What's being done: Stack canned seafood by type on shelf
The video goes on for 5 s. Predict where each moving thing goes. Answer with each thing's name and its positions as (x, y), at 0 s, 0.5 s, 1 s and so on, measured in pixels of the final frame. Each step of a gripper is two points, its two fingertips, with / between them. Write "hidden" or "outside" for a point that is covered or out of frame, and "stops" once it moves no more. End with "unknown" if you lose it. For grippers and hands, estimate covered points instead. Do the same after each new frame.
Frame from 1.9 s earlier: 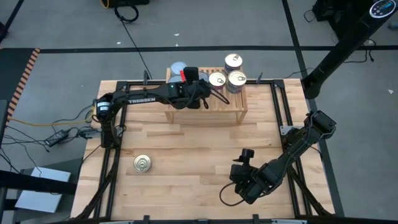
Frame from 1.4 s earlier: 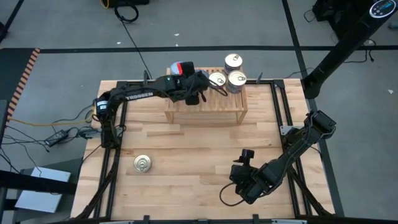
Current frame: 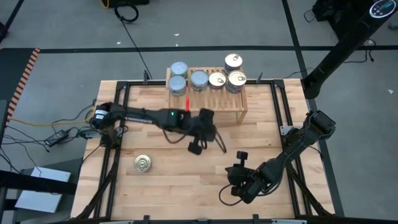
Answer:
blue-labeled can with pull-tab lid: (142, 164) hidden hidden hidden hidden (152, 162) (171, 161) (177, 162) (194, 167) (202, 166) (202, 166)
robot's left gripper: (211, 131)/(211, 132) (204, 147)/(204, 147) (174, 163)/(174, 163) (150, 179)/(150, 179) (140, 166)/(140, 166) (149, 164)/(149, 165) (173, 163)/(173, 163) (167, 157)/(167, 158) (193, 158)/(193, 158) (199, 152)/(199, 152) (200, 152)/(200, 152)
robot's right gripper: (226, 169)/(226, 168) (222, 167)/(222, 166) (218, 170)/(218, 170) (215, 166)/(215, 166) (214, 163)/(214, 162) (215, 166)/(215, 165) (215, 165)/(215, 165) (215, 167)/(215, 167) (216, 168)/(216, 167) (215, 174)/(215, 174) (211, 177)/(211, 177)

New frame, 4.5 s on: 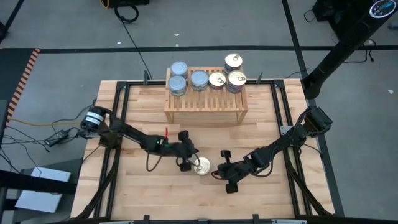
blue-labeled can with pull-tab lid: (202, 166) (202, 166) (200, 162) (201, 162) (202, 162) (200, 161) (201, 161) (200, 160) (200, 159) (201, 156) (202, 152)
robot's right gripper: (215, 174)/(215, 174) (211, 177)/(211, 177) (204, 170)/(204, 169) (204, 164)/(204, 163) (205, 163)/(205, 162) (204, 162)/(206, 157) (203, 165)/(207, 151) (203, 167)/(206, 153) (203, 167)/(206, 153) (204, 165)/(205, 155) (204, 163)/(205, 154)

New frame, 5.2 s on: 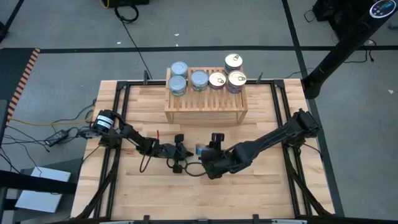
blue-labeled can with pull-tab lid: (203, 151) (212, 108) (218, 82) (217, 79) (217, 77) (217, 77) (217, 75) hidden hidden (217, 74) hidden
robot's right gripper: (205, 156)/(206, 147) (212, 109)/(213, 102) (219, 84)/(219, 76) (218, 80)/(219, 71) (215, 85)/(216, 74) (214, 85)/(216, 73) (213, 84)/(216, 70) (212, 80)/(215, 66) (210, 75)/(214, 63) (214, 67)/(214, 66) (213, 73)/(213, 73)

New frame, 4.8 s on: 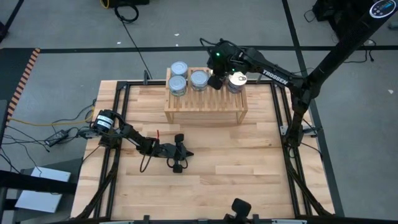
robot's right gripper: (214, 72)/(214, 72) (210, 73)/(210, 73) (212, 73)/(212, 72) (212, 71)/(212, 71) (205, 85)/(205, 85) (201, 77)/(201, 77) (199, 78)/(199, 78) (198, 84)/(198, 84) (206, 108)/(206, 108) (226, 125)/(226, 125) (241, 128)/(241, 128)

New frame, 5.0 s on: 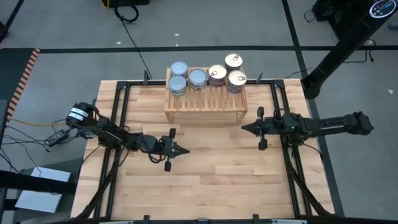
robot's left gripper: (189, 152)/(189, 152) (185, 145)/(185, 145) (173, 137)/(173, 137) (168, 135)/(168, 136) (163, 131)/(163, 131) (156, 130)/(156, 130) (156, 125)/(156, 125) (156, 125)/(156, 125) (156, 124)/(156, 125) stops
robot's right gripper: (241, 128)/(241, 128) (247, 128)/(247, 128) (249, 127)/(249, 127) (249, 128)/(249, 127) (249, 128)/(249, 128) (249, 128)/(249, 127) (250, 117)/(251, 117) (250, 122)/(250, 121) (248, 118)/(249, 116) stops

